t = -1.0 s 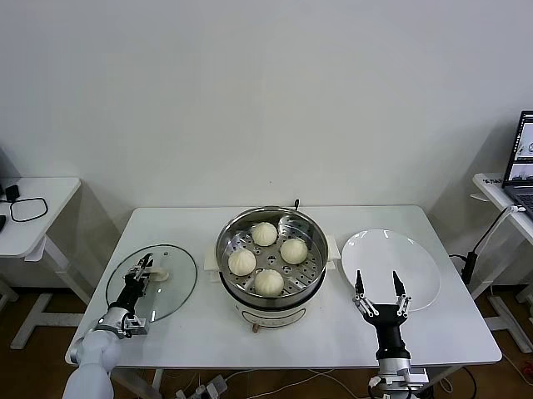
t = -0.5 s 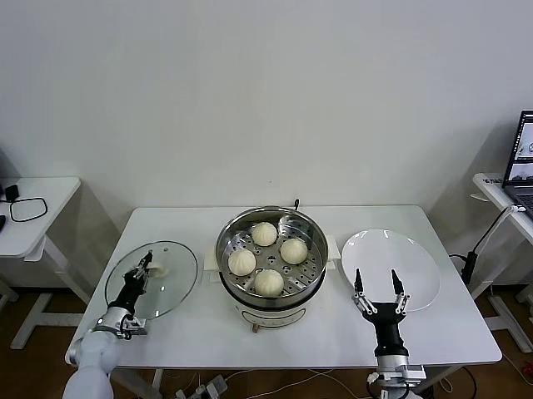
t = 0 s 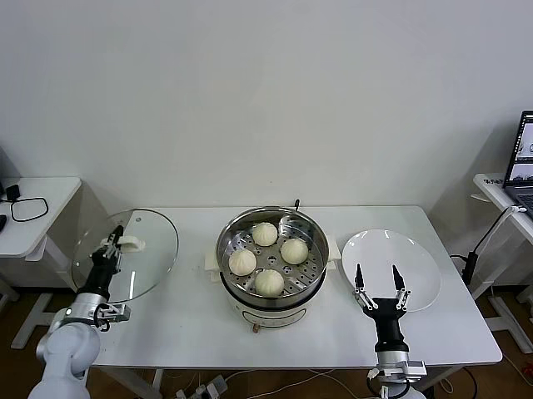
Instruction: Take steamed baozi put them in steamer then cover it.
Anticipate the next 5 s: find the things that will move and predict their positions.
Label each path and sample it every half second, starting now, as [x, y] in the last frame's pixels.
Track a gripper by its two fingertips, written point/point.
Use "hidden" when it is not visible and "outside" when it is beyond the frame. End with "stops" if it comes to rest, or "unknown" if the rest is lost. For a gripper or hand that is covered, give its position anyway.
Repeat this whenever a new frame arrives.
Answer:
glass lid with white handle: [125, 256] [157, 238] [204, 241] [252, 244] [277, 247] [274, 247] [272, 249] stops
robot's left gripper: [121, 224]/[123, 227] [146, 199]/[148, 202] [216, 207]/[217, 211] [259, 207]/[259, 211] [276, 208]/[276, 212] [276, 209]/[277, 213] [275, 212]/[275, 215] [272, 214]/[272, 217] [274, 214]/[274, 218] [272, 214]/[272, 223] [264, 212]/[267, 235]
robot's right gripper: [396, 267]/[360, 266] [398, 267]/[362, 266] [405, 271]/[369, 269] [407, 273]/[371, 271] [407, 274]/[371, 272] [406, 275]/[370, 273] [401, 275]/[366, 273] [399, 275]/[363, 273] [401, 275]/[366, 274] stops

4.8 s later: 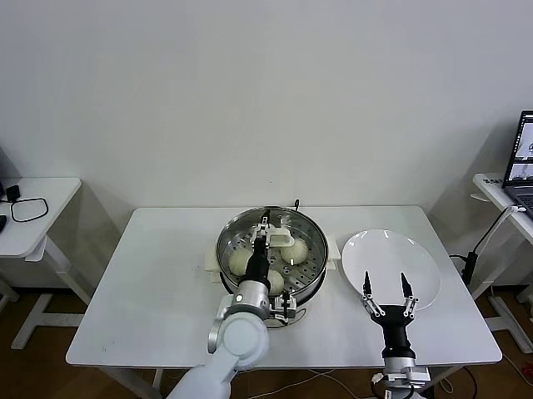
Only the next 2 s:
robot's left gripper: [268, 210]/[269, 227] [258, 216]/[265, 242] [204, 214]/[240, 235] [162, 246]/[201, 254] [157, 265]/[196, 271]

